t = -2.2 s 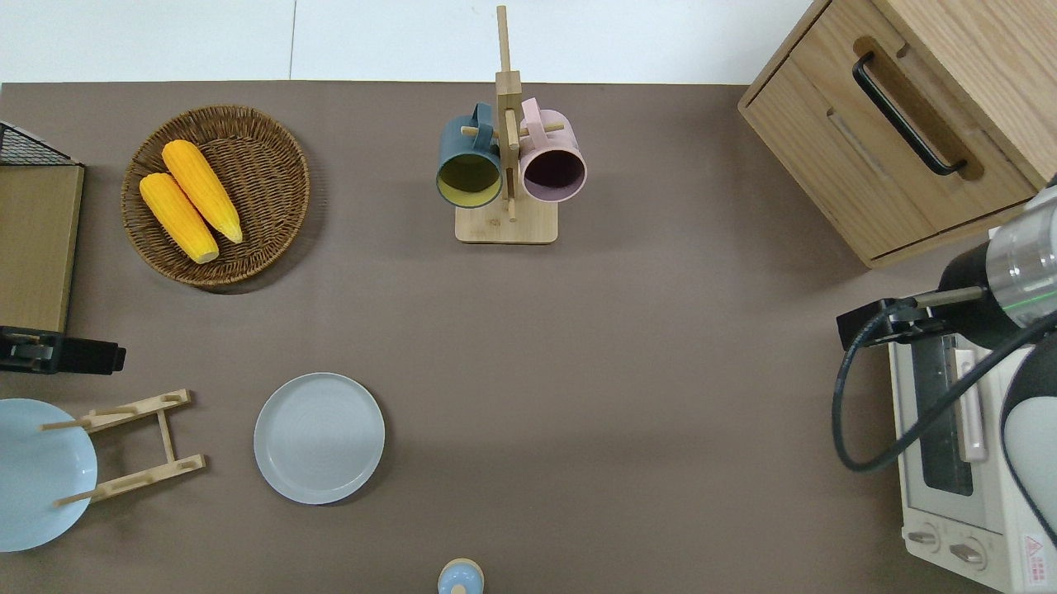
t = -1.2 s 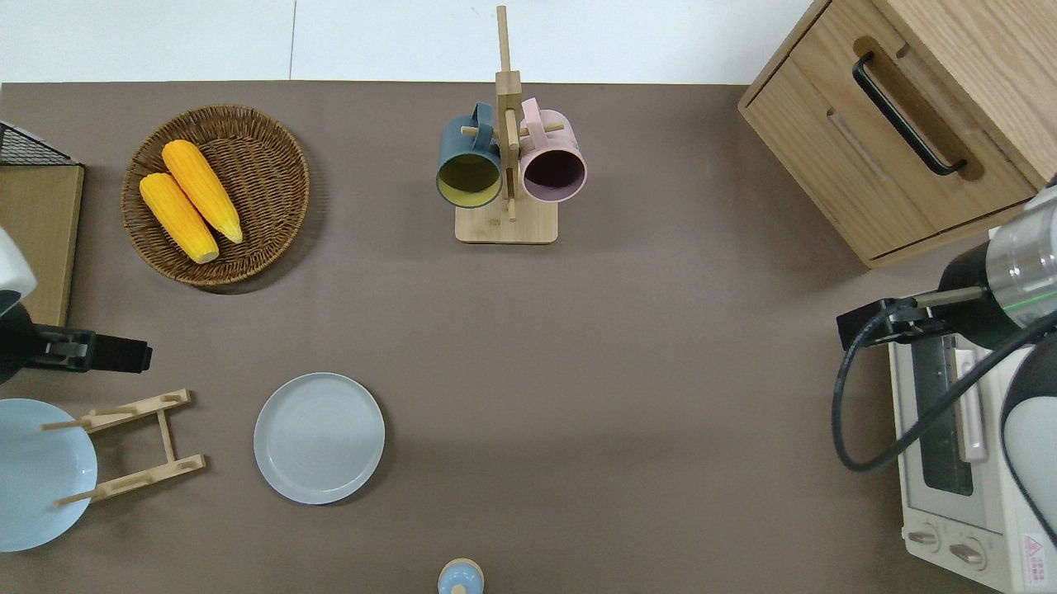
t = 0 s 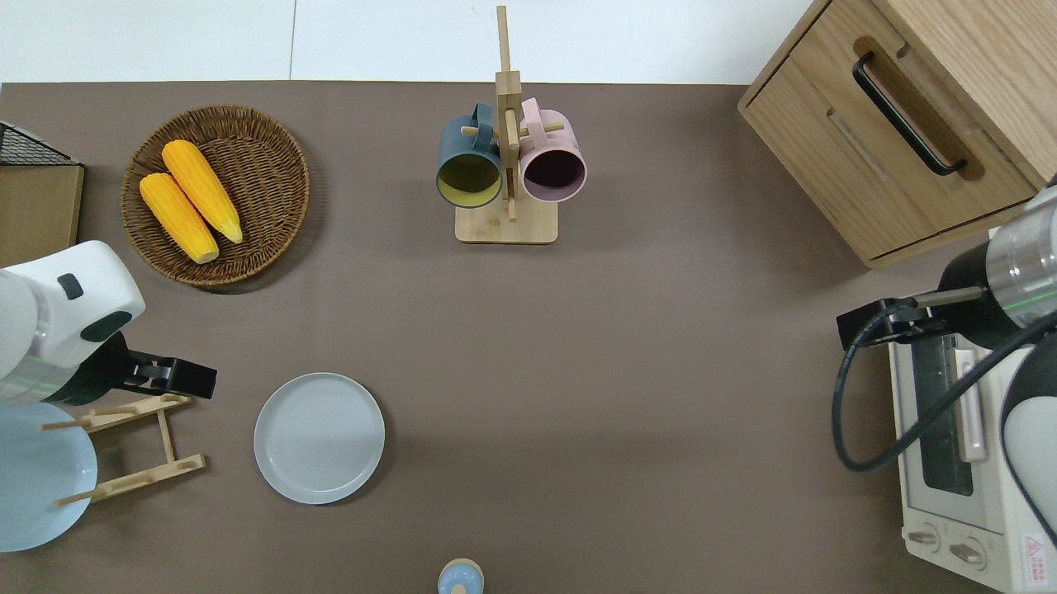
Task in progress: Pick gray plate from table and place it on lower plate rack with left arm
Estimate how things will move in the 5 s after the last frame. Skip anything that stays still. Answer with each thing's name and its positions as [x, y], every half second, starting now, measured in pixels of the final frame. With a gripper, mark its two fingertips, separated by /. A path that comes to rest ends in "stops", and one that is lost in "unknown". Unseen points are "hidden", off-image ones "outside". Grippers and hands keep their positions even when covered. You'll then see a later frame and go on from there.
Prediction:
gray plate: [319, 437] [319, 437] [319, 437] [319, 437] [319, 437] [319, 437] [320, 437] [322, 437] [317, 433] [296, 425] [261, 425]
robot's left gripper: [209, 389]/[128, 380] [229, 413]/[153, 406] [254, 423]/[185, 418] [273, 431]/[209, 429] [281, 434]/[220, 432] [290, 435]/[231, 434] [285, 434]/[250, 433] [270, 431]/[266, 431] [265, 427]/[262, 427] [237, 418]/[234, 418] [181, 415]/[177, 415]

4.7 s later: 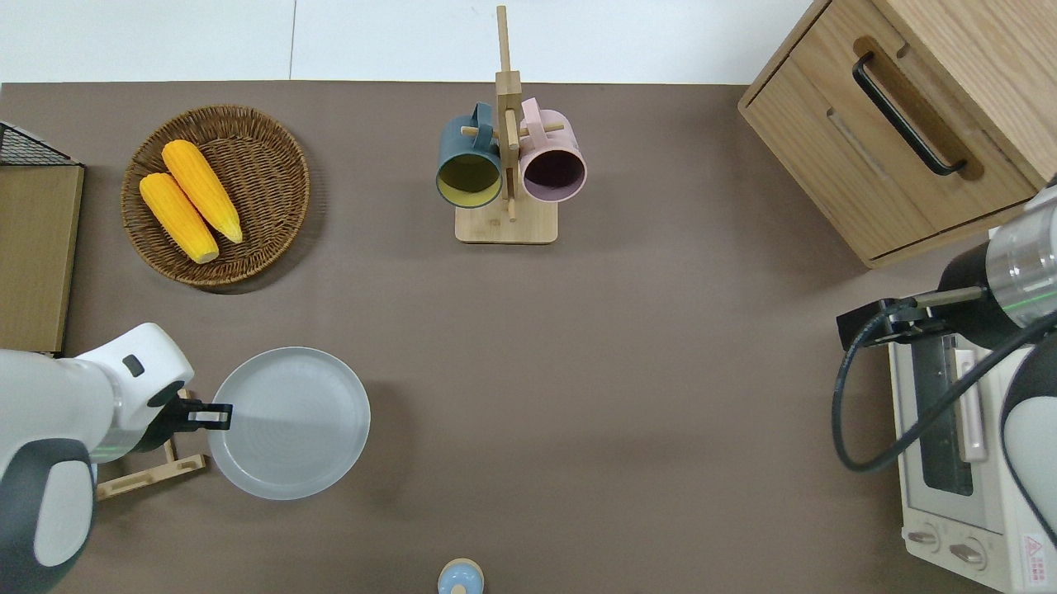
gray plate: [289, 422] [246, 427] [204, 432] [138, 451] [97, 462] [79, 463] [91, 458] [102, 453] [111, 447] stops
robot's left gripper: [219, 417]/[216, 417] [168, 415]/[165, 415] [127, 423]/[123, 423] [50, 444]/[45, 444] outside outside [12, 451]/[7, 451] [30, 450]/[26, 450] [51, 440]/[45, 440] [83, 439]/[14, 436] [102, 432]/[9, 430]

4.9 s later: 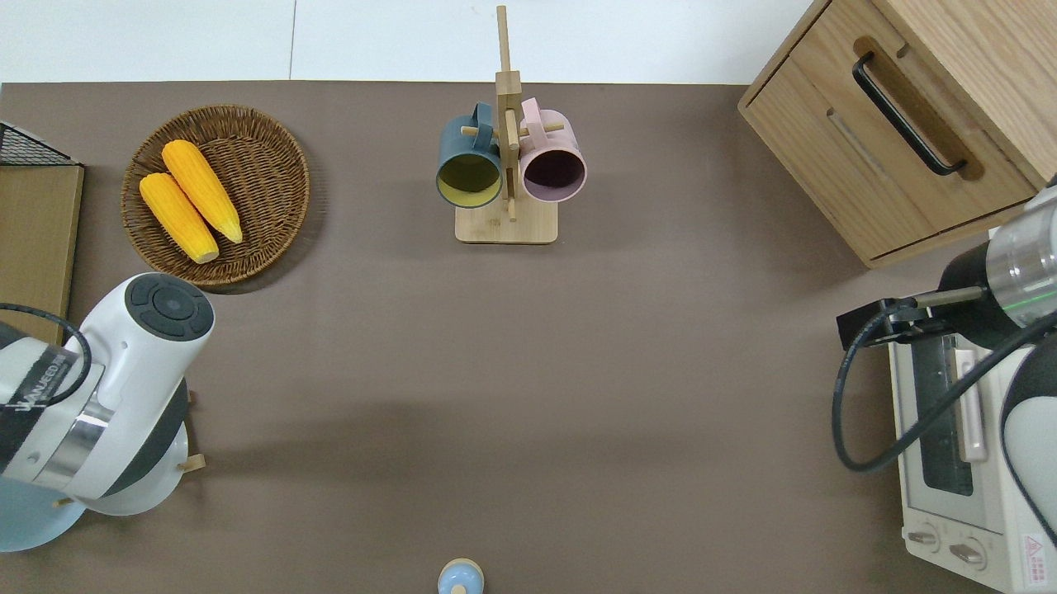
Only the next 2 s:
robot's left gripper: [99, 434]/[6, 431] [126, 407]/[30, 404] [165, 382]/[74, 382] [170, 353]/[82, 349] [182, 342]/[94, 336]

